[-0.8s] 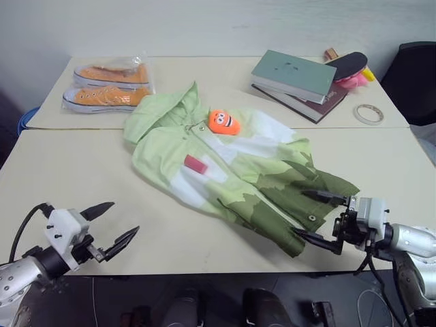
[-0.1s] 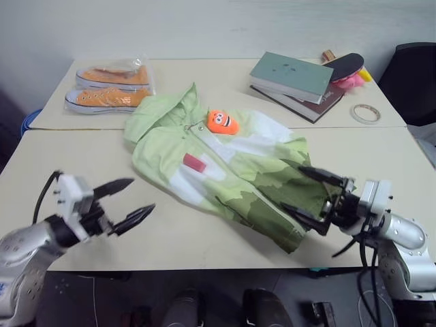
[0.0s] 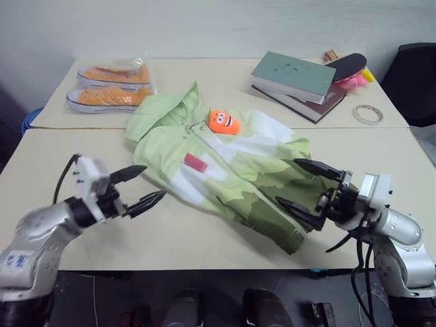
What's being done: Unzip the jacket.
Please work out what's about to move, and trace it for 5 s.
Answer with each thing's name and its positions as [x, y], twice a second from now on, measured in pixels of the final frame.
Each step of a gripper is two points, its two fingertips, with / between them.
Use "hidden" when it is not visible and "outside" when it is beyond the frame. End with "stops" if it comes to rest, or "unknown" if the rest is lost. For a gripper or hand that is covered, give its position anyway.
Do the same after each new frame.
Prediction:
pink foam block: [196, 163] [196, 163] [147, 142] [81, 158] [52, 193] [61, 207] [61, 205] [61, 203] [59, 204] [51, 209] [45, 213]
green hooded jacket: [232, 167] [232, 167] [227, 167] [229, 167] [234, 167] [233, 170] [233, 185] [233, 200] [235, 205] [232, 206] [231, 206]
orange carrot plush keychain: [223, 122] [223, 122] [217, 122] [220, 121] [226, 121] [224, 124] [218, 140] [213, 156] [213, 160] [208, 160] [224, 162]
left gripper: [147, 167]/[167, 191] [200, 152]/[218, 168] [145, 131]/[160, 140] [73, 149]/[90, 149] [54, 161]/[80, 171] [119, 161]/[136, 189] [150, 199]/[160, 218] [181, 236]/[185, 248] [179, 220]/[185, 237] [167, 189]/[174, 212] [179, 177]/[185, 200]
right gripper: [293, 160]/[275, 197] [294, 168]/[274, 201] [280, 168]/[264, 205] [264, 172]/[252, 214] [268, 177]/[257, 218] [281, 175]/[268, 214] [290, 174]/[277, 212] [299, 173]/[286, 209] [261, 165]/[254, 200] [220, 154]/[216, 181] [223, 155]/[221, 170]

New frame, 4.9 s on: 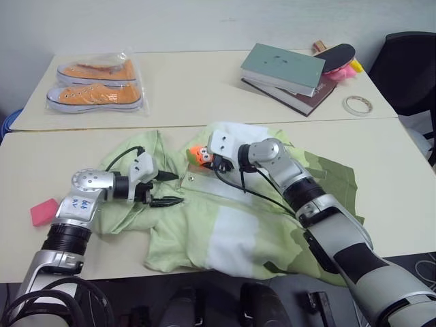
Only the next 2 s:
pink foam block: [44, 214] [53, 211] [58, 211] [57, 214] [52, 213]
green hooded jacket: [230, 206] [236, 206] stops
orange carrot plush keychain: [205, 157] [302, 184] [390, 199] [428, 197] [407, 181]
left gripper: [179, 177]/[185, 200] [180, 177]/[186, 199] [178, 177]/[186, 199] [173, 178]/[182, 200] [166, 181]/[176, 208]
right gripper: [204, 149]/[202, 166] [298, 176]/[296, 189] [354, 193]/[353, 203] outside [405, 176]/[397, 183]

